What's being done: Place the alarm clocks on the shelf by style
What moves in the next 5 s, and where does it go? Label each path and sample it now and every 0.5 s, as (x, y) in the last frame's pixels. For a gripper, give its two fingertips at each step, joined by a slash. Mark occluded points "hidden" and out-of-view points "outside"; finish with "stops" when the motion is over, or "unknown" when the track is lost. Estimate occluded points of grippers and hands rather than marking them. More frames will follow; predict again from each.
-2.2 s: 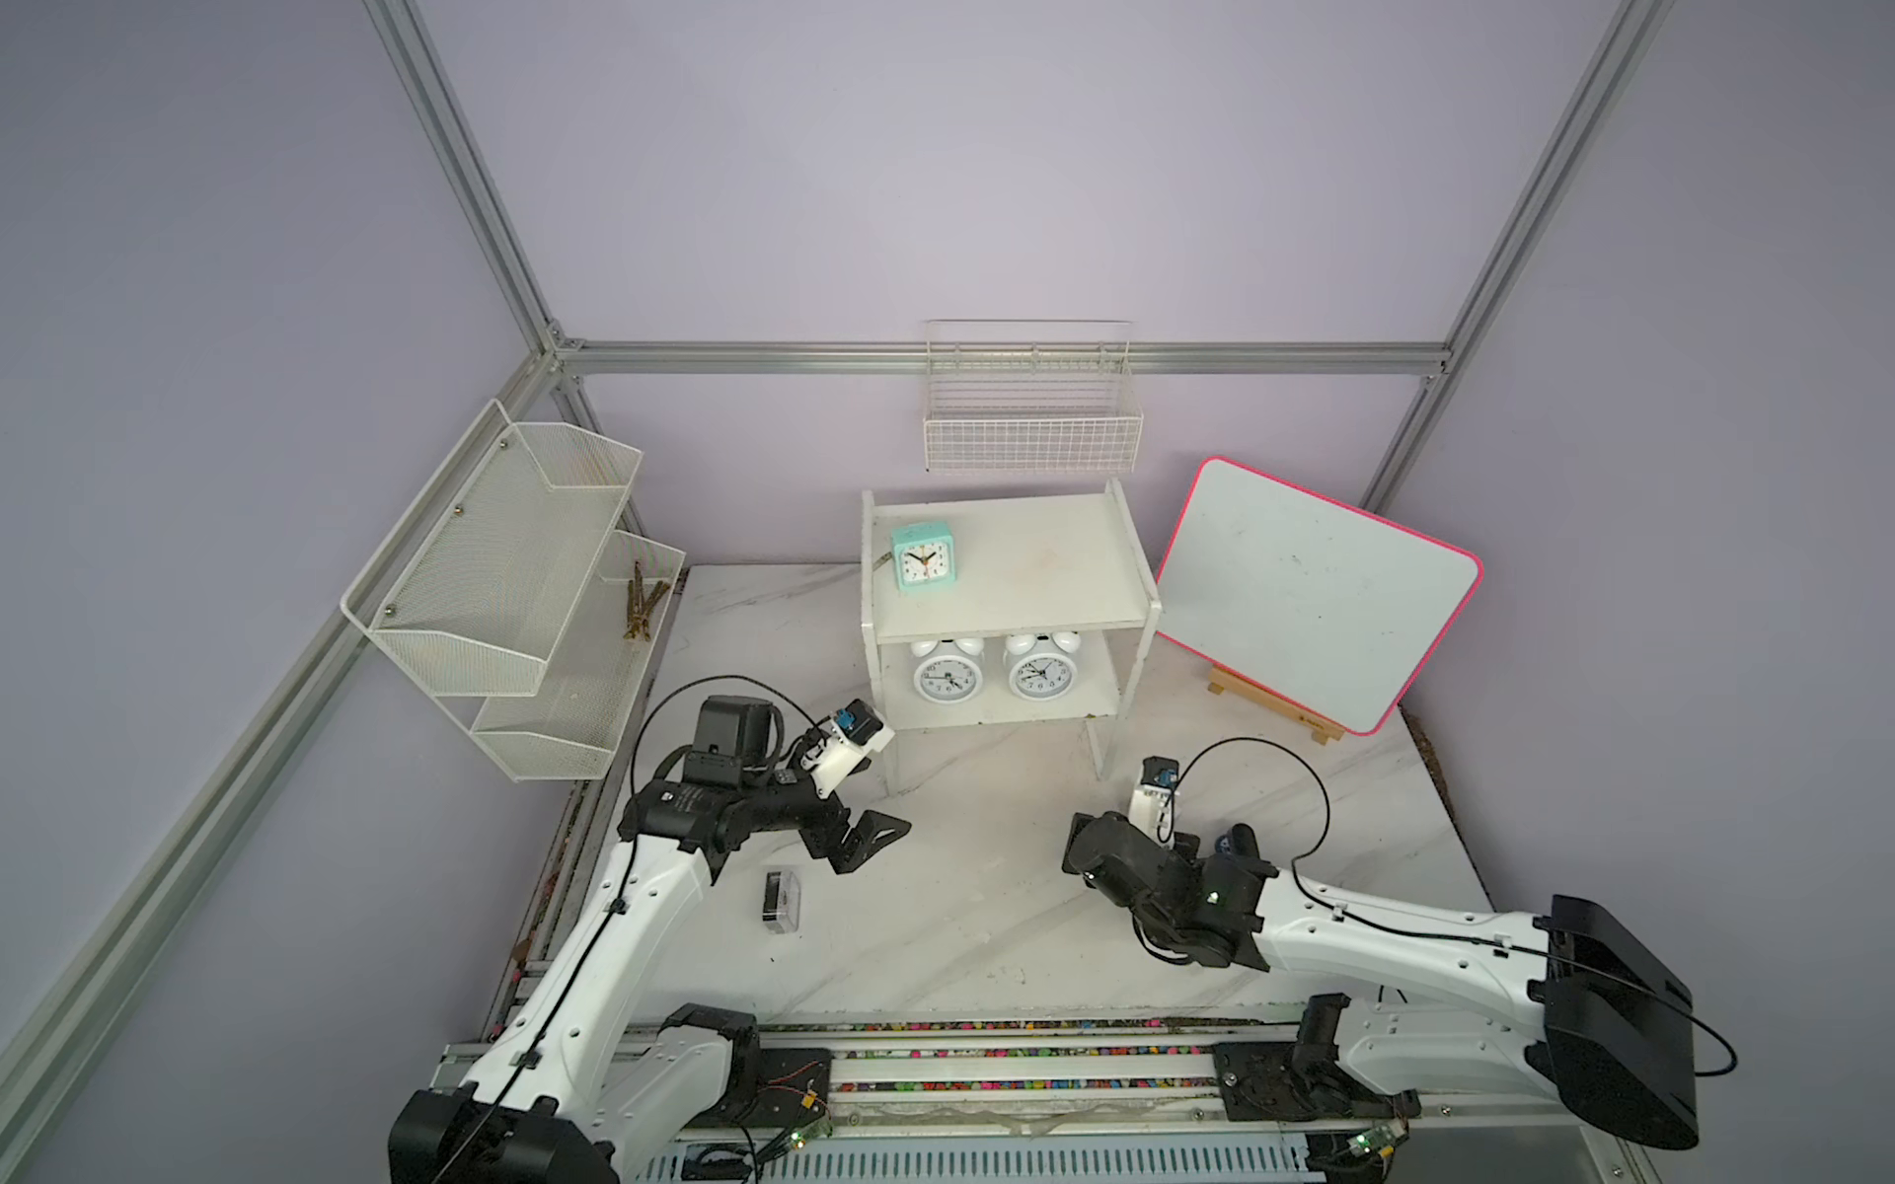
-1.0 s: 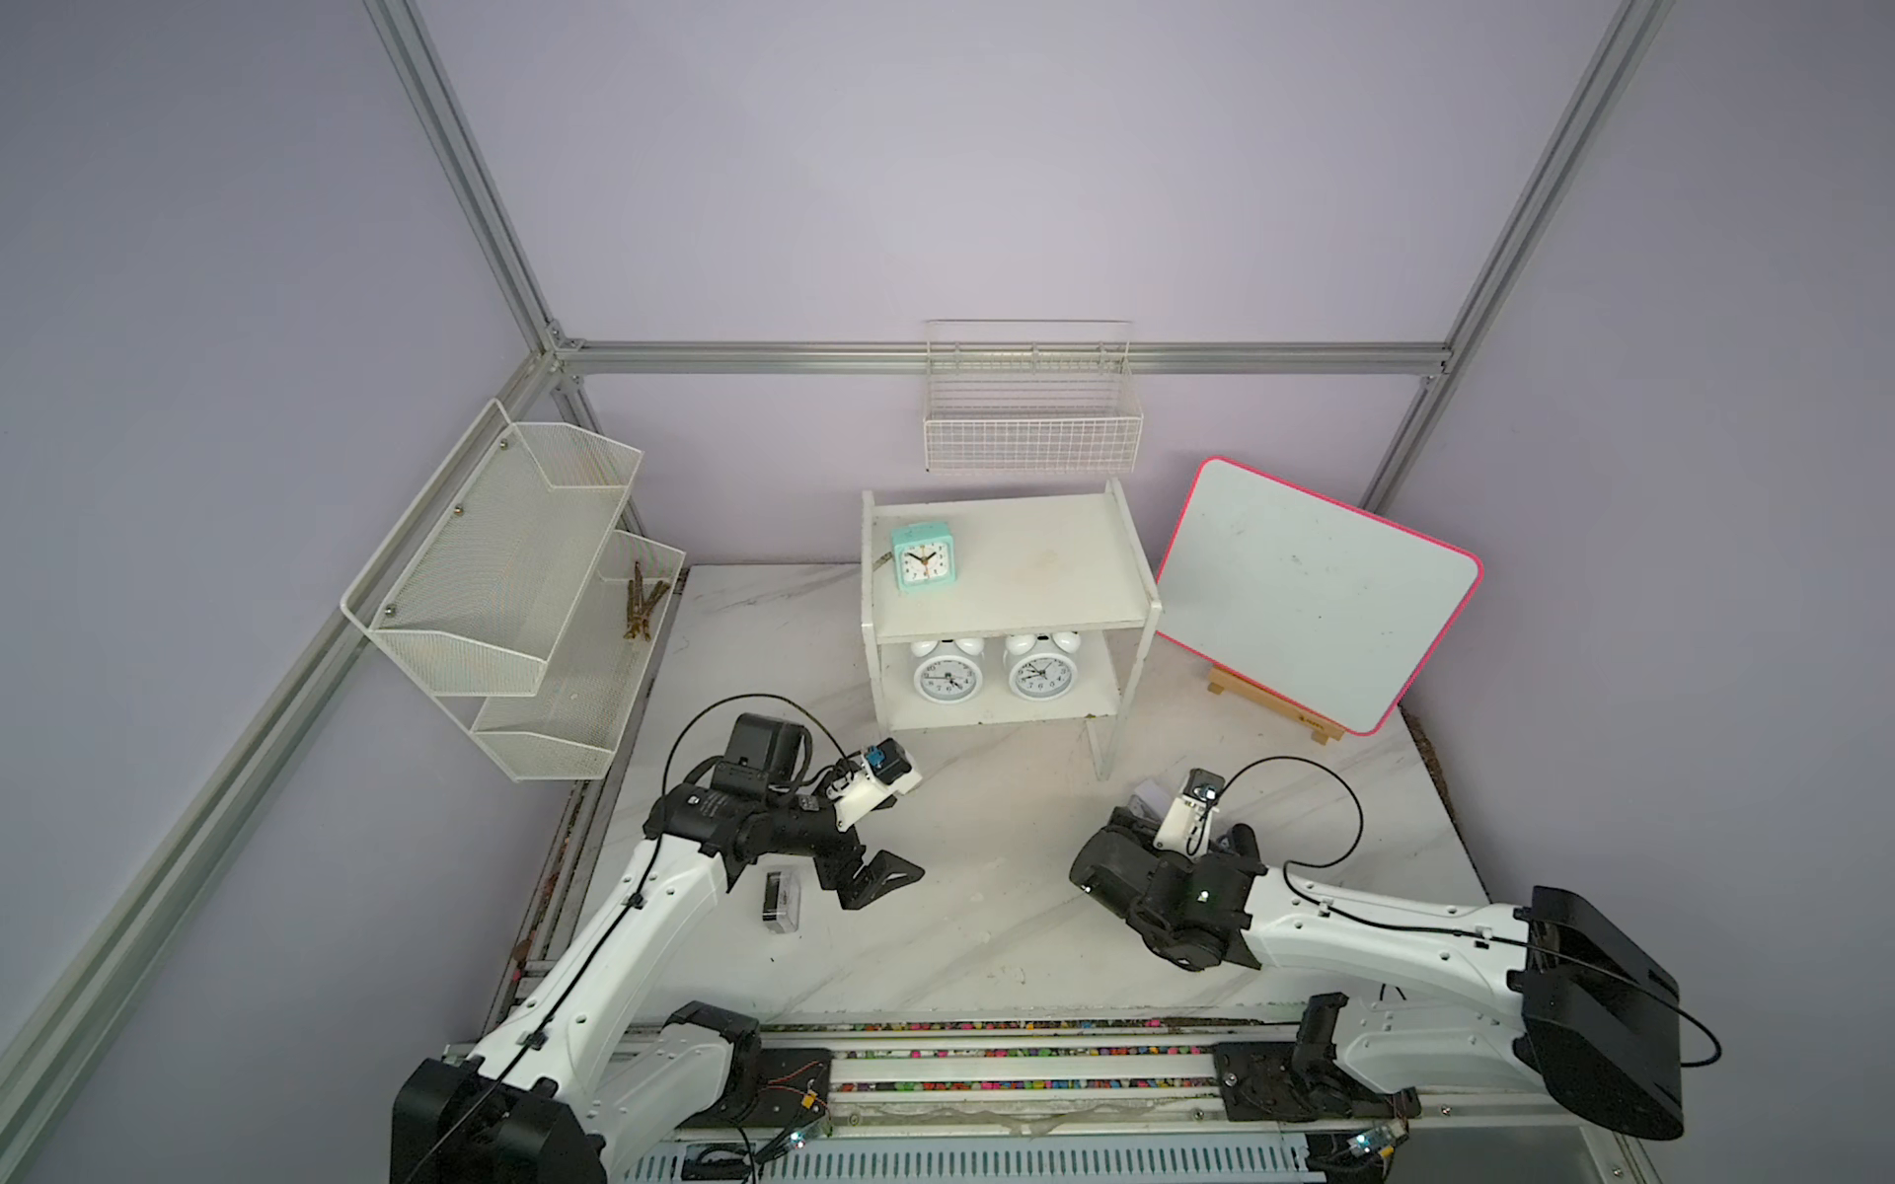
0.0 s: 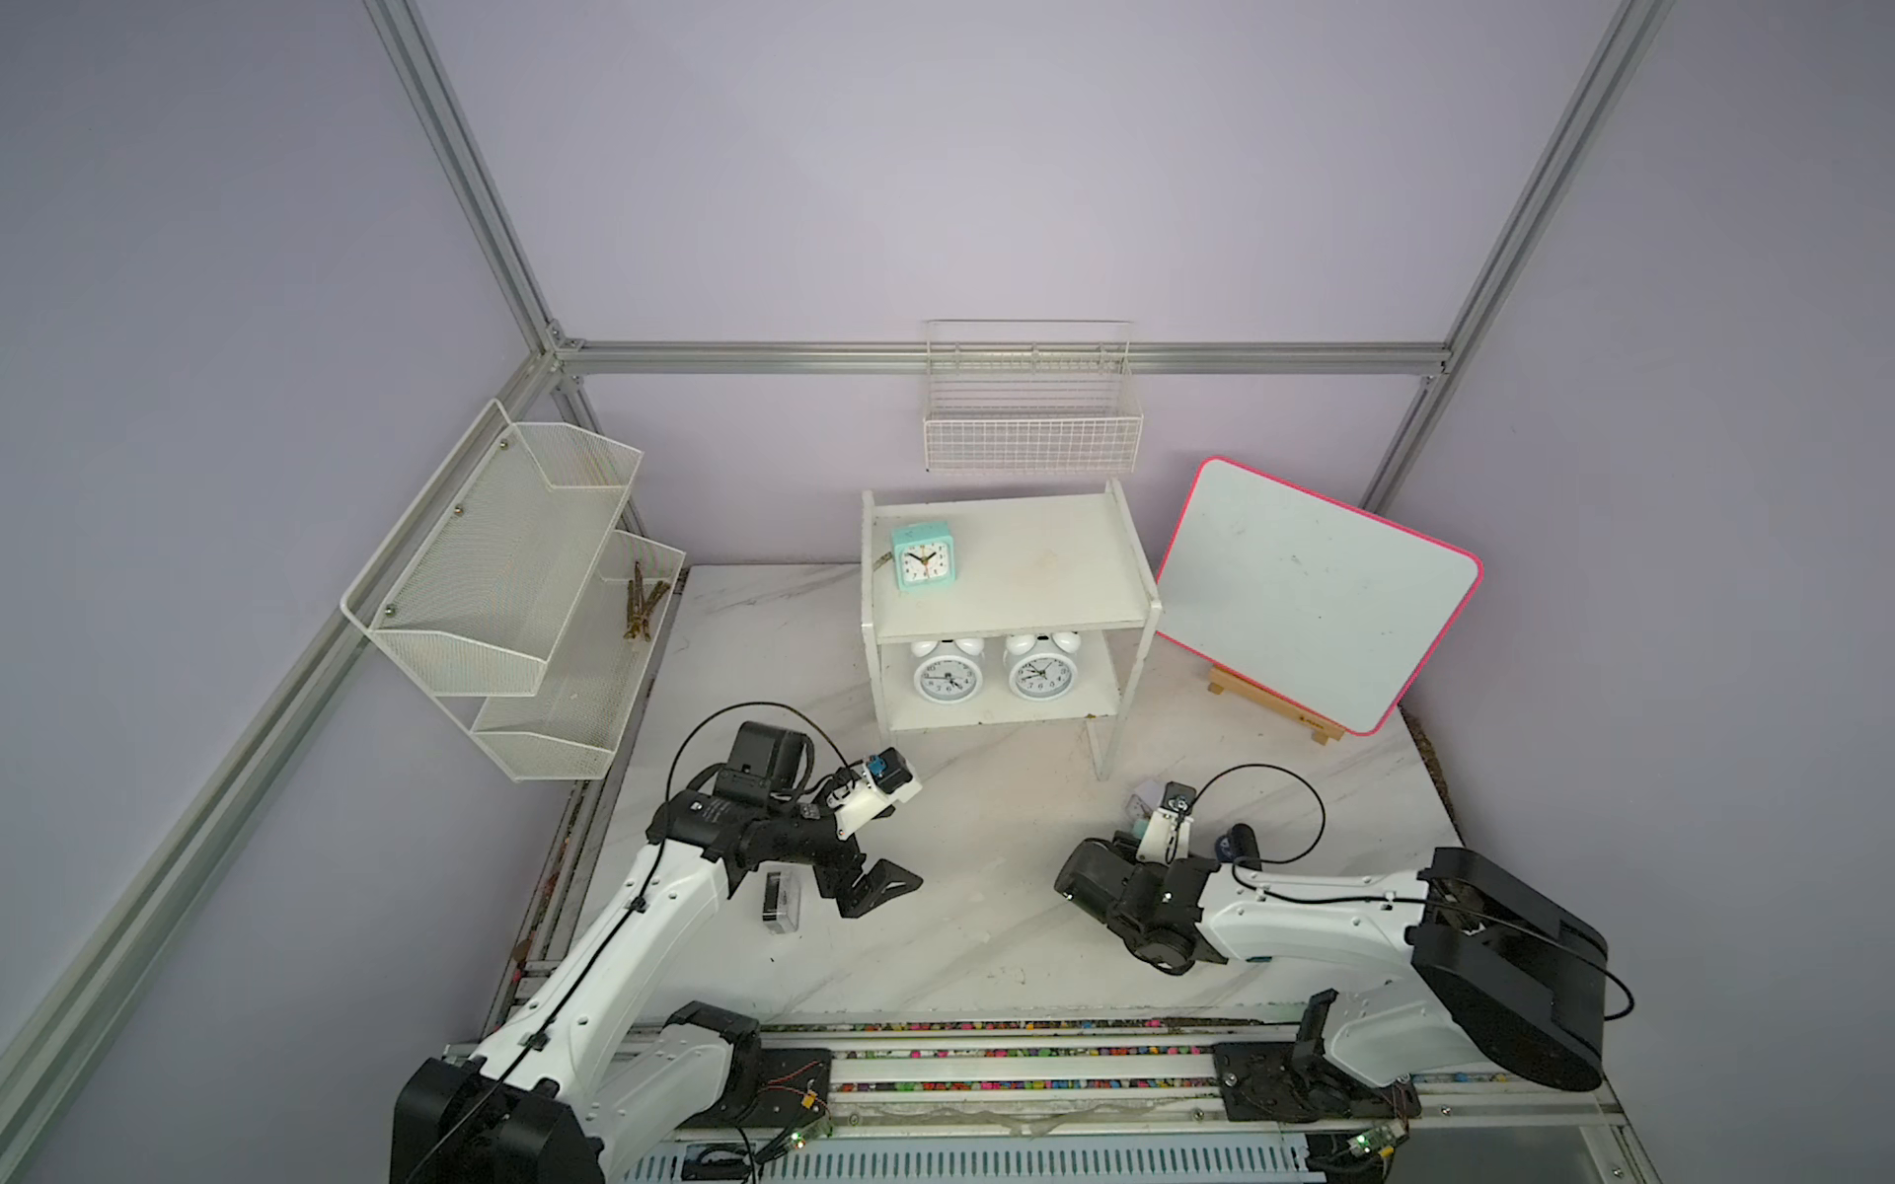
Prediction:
mint square alarm clock: (1134, 838) (1110, 752) (1075, 592) (1017, 531) hidden hidden (1013, 533) stops
robot's right gripper: (1132, 836)/(1180, 852) (1091, 752)/(1144, 759) (1040, 595)/(1102, 592) (986, 528)/(1044, 521) (983, 532)/(1037, 525) (979, 534)/(1041, 526) (974, 540)/(1056, 528) (1074, 637)/(1149, 626) (1078, 767)/(1140, 761) (1103, 811)/(1160, 829) (1107, 793)/(1172, 841)

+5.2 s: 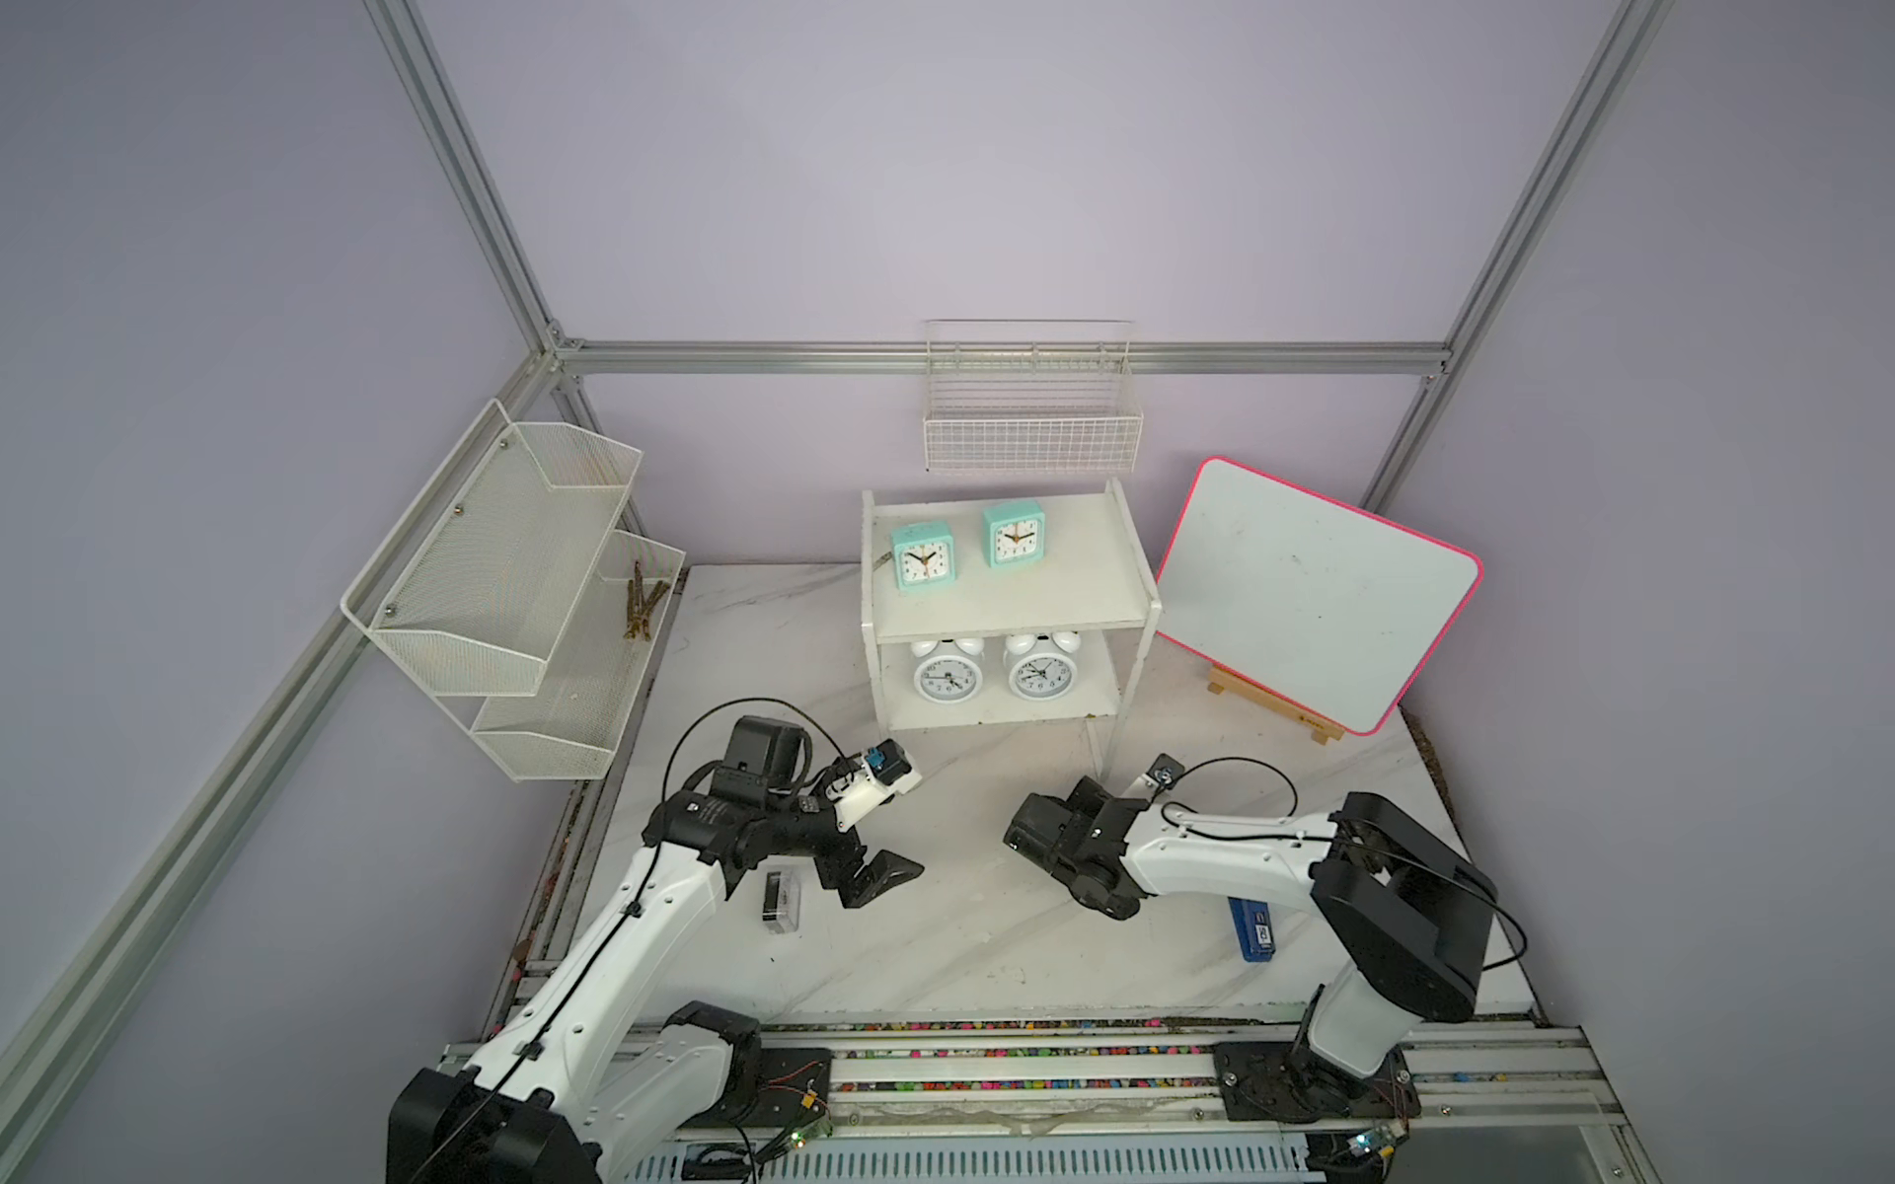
robot's right gripper: (1101, 790)/(1165, 837) (1117, 789)/(1179, 838) (1129, 788)/(1188, 834) (1140, 797)/(1184, 829) (1142, 793)/(1187, 818) (1087, 737)/(1139, 749) (1049, 632)/(1110, 633) (1047, 539)/(1108, 538) (1063, 517)/(1120, 516) stops

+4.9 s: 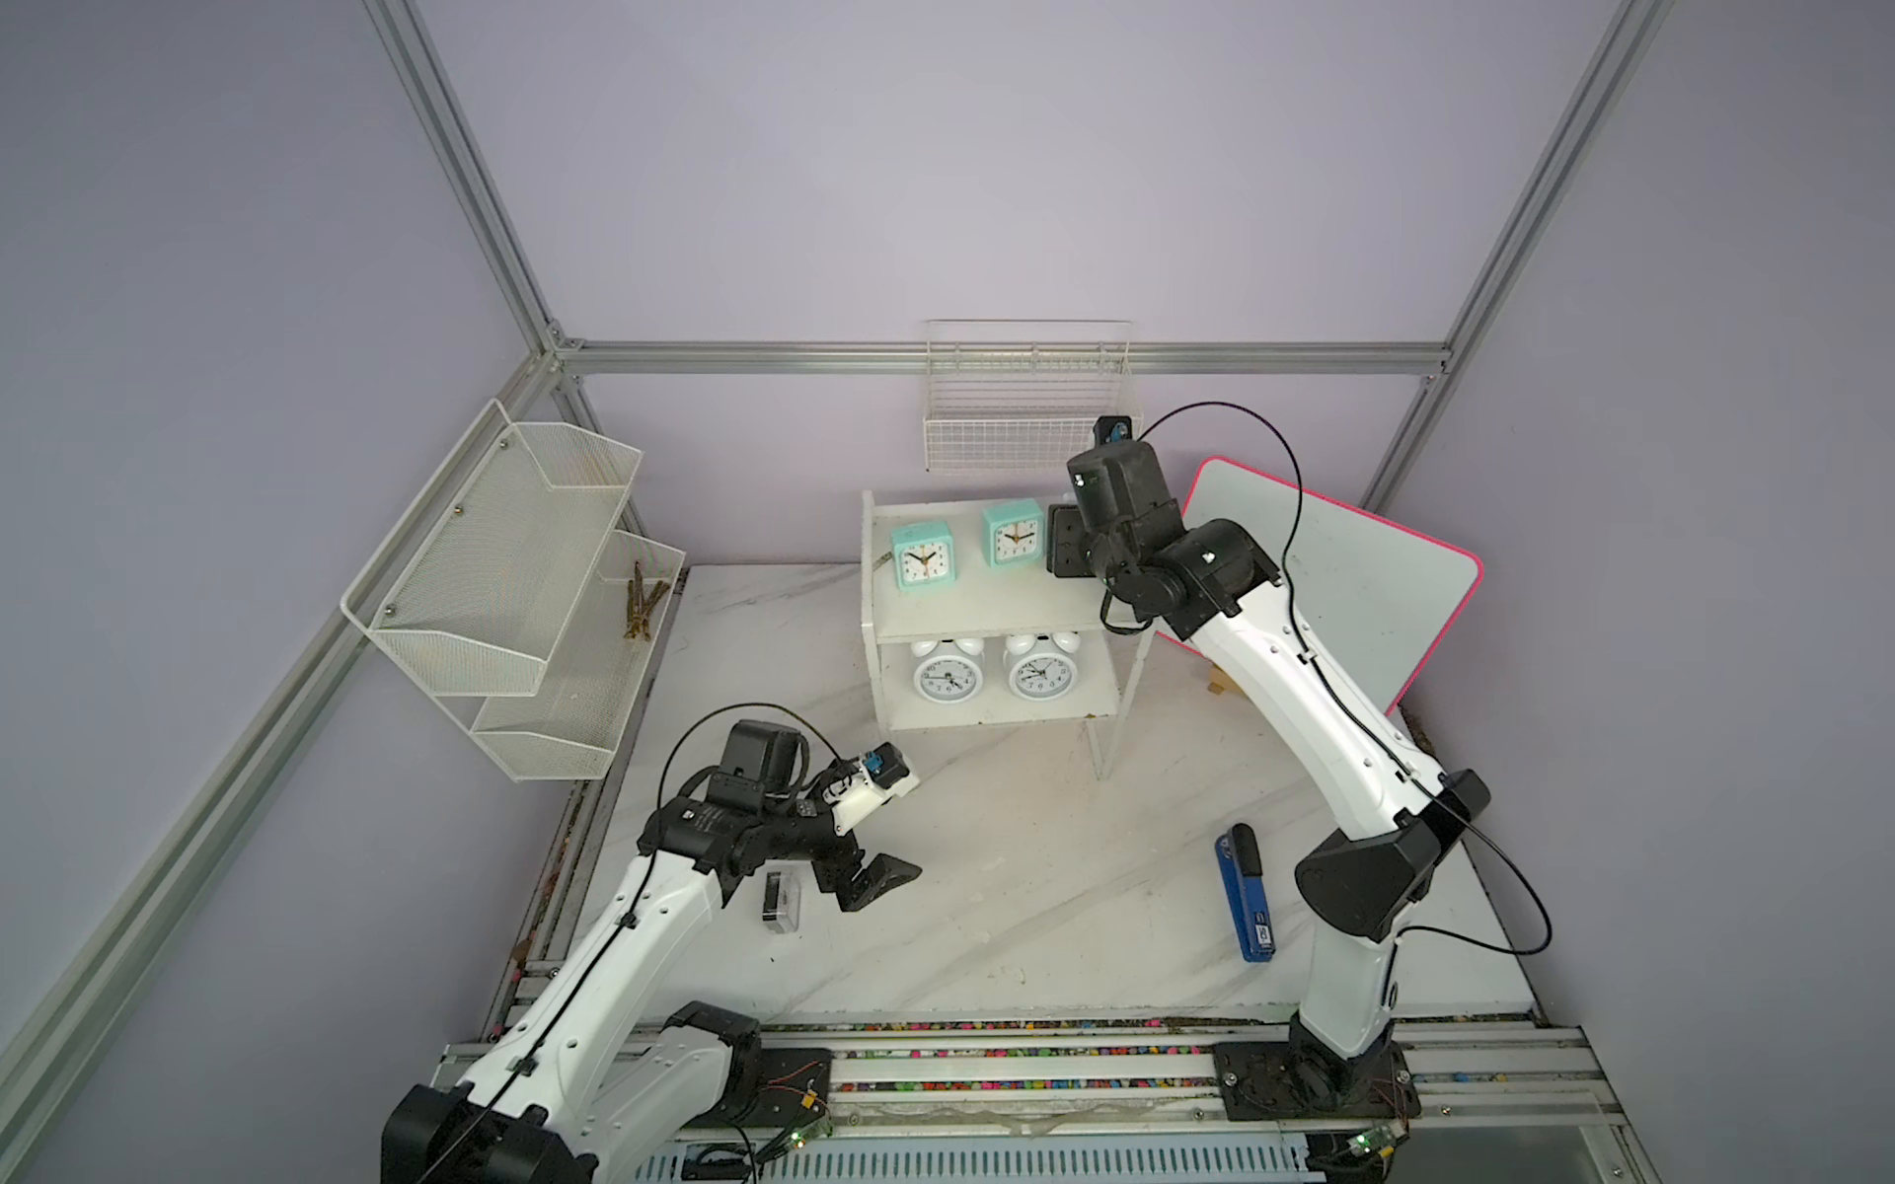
clear gray square alarm clock: (779, 897) (779, 897) (779, 897) hidden hidden hidden (779, 897) (779, 897) (779, 897) (805, 895) (856, 852)
robot's left gripper: (888, 799)/(918, 871) (887, 802)/(917, 874) (860, 803)/(888, 881) (802, 830)/(823, 914) (781, 843)/(801, 928) (768, 802)/(804, 880) (752, 771)/(807, 833) (750, 762)/(809, 822) stops
robot's right gripper: (1058, 525)/(1113, 524) (1068, 525)/(1140, 525) (1080, 576)/(1156, 568) (1027, 736)/(1086, 706) (955, 837)/(992, 796) (885, 902)/(902, 851) (816, 924)/(828, 858) (782, 942)/(792, 869) (777, 936)/(787, 876) (800, 934)/(808, 884) (835, 878)/(859, 833)

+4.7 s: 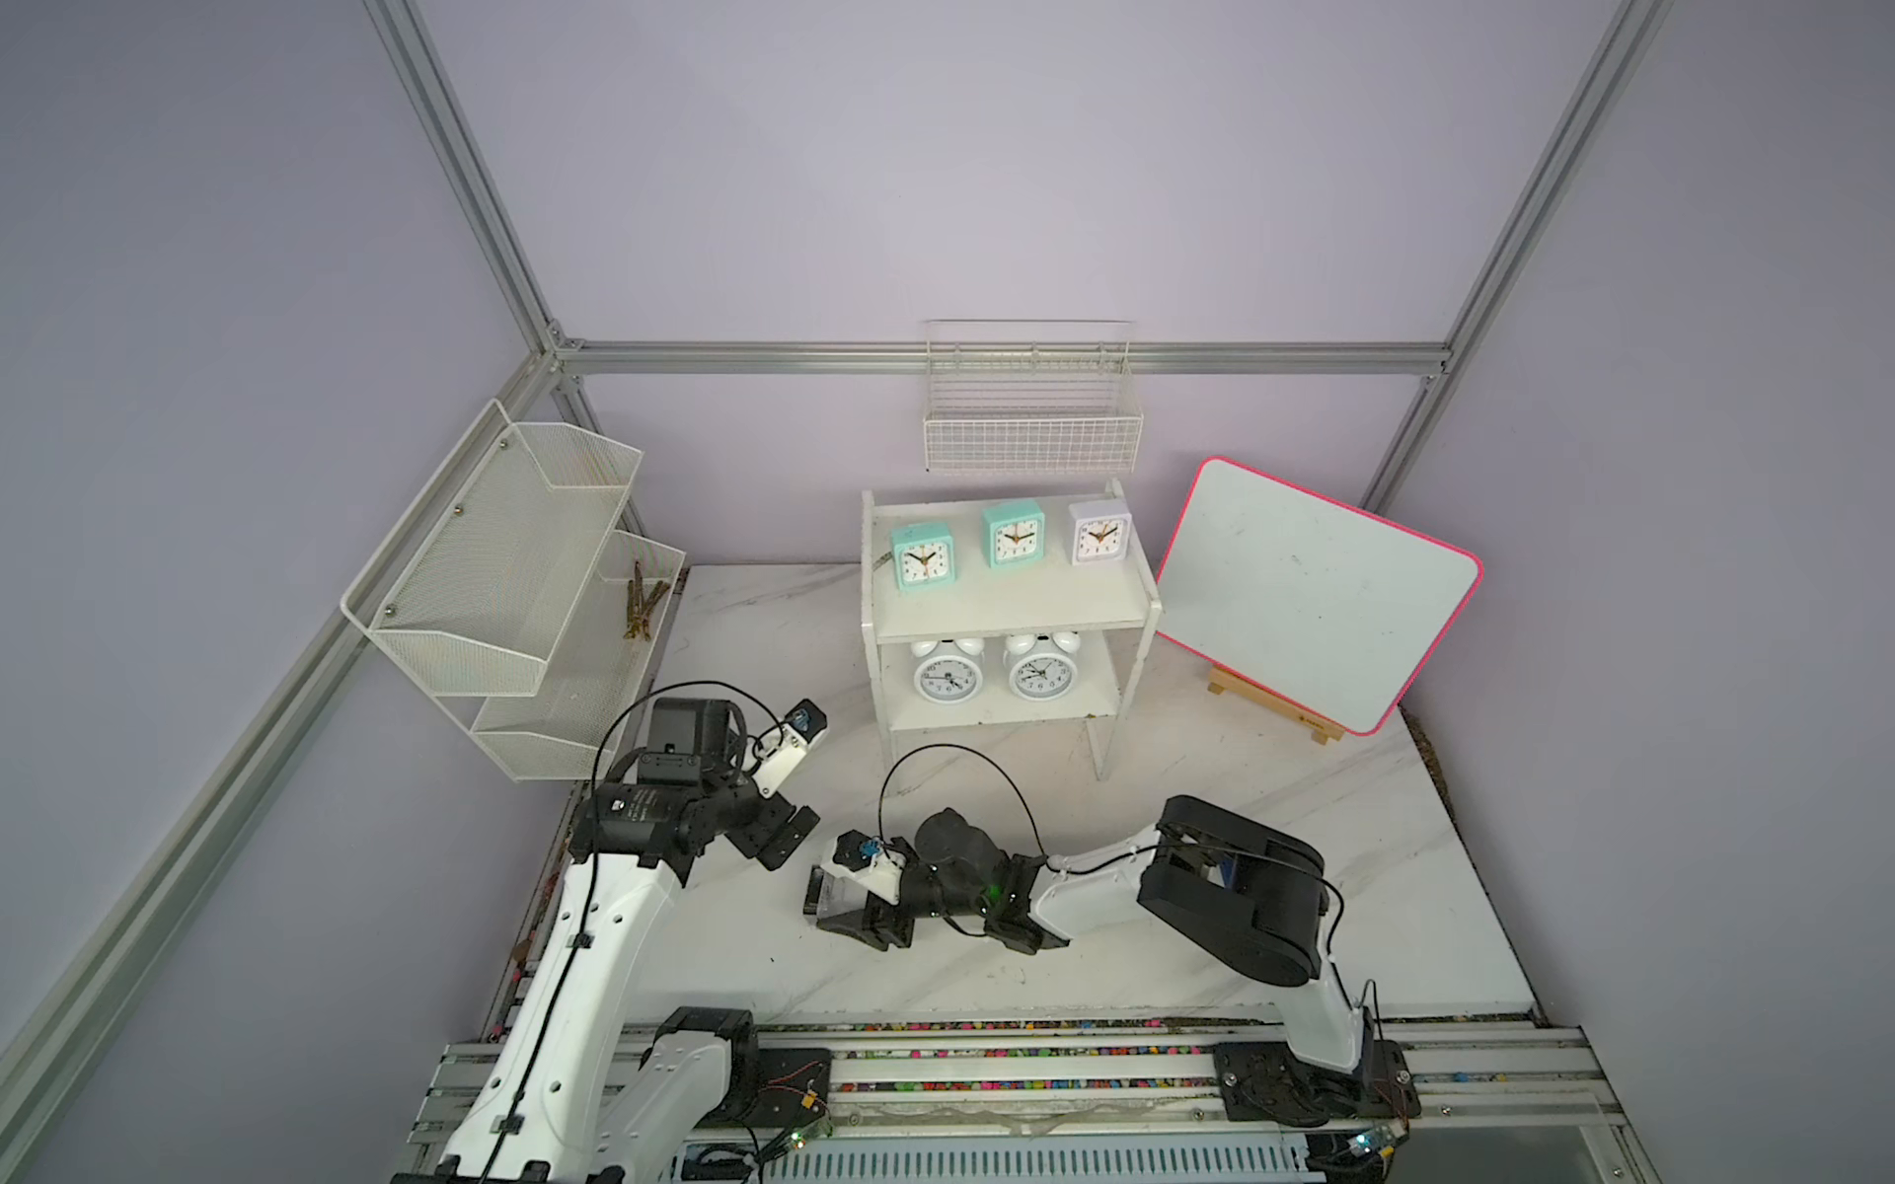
clear gray square alarm clock: (823, 894) (878, 823) (925, 740) (962, 644) (998, 586) hidden hidden (1022, 577) stops
robot's left gripper: (752, 758)/(811, 817) (771, 759)/(826, 819) (807, 773)/(855, 836) (843, 789)/(880, 854) (849, 803)/(884, 867) (850, 807)/(885, 871) (849, 806)/(884, 871) (844, 799)/(882, 862) (807, 769)/(861, 818) (762, 764)/(830, 793) (744, 739)/(815, 755)
robot's right gripper: (820, 926)/(831, 875) (860, 846)/(893, 808) (905, 759)/(954, 738) (939, 641)/(999, 629) (985, 584)/(1045, 578) (994, 580)/(1052, 575) (992, 581)/(1055, 574) (985, 582)/(1066, 573) (1148, 582)/(1249, 585) (1232, 693)/(1317, 713) (1215, 728)/(1290, 737)

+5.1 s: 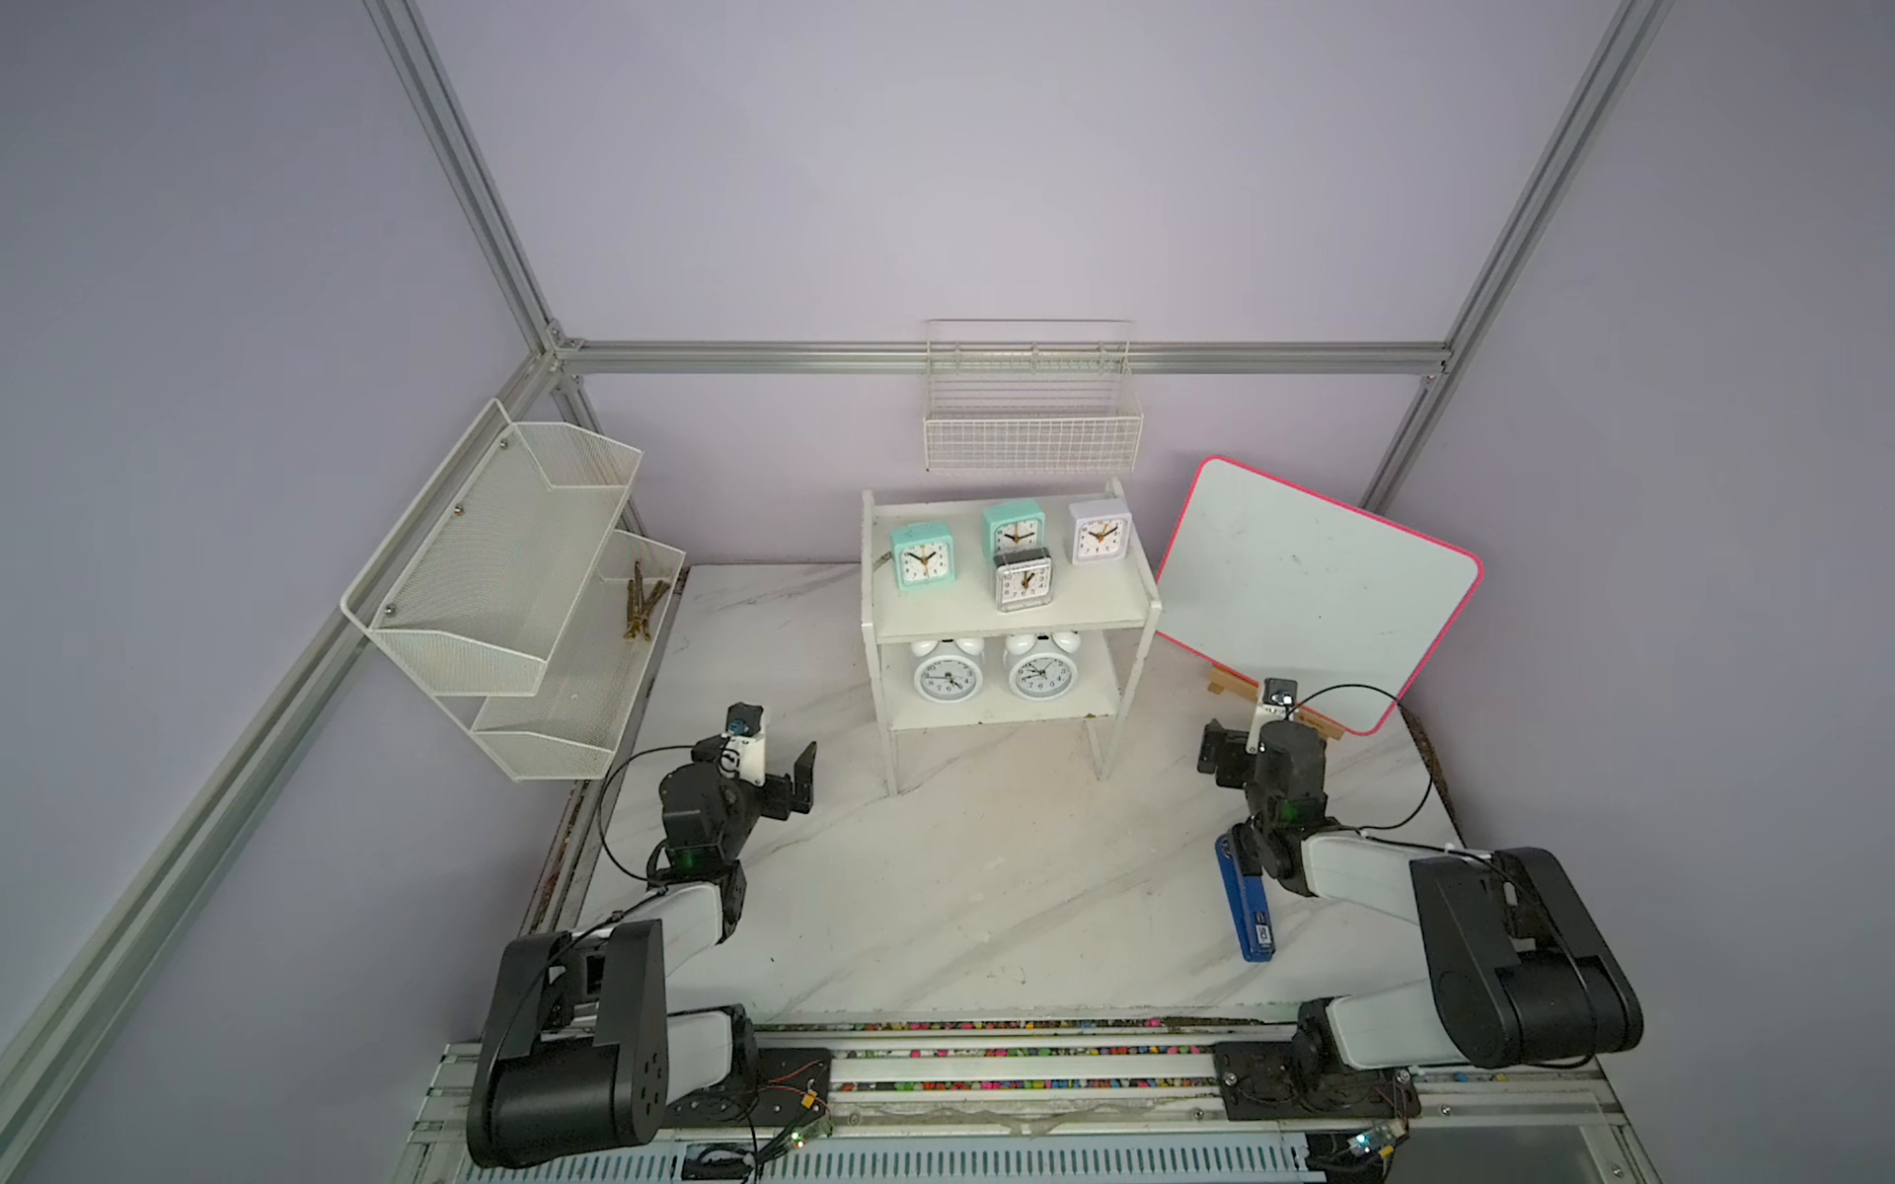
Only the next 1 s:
robot's left gripper: (740, 731)/(812, 746) (736, 744)/(808, 751) (714, 714)/(788, 711)

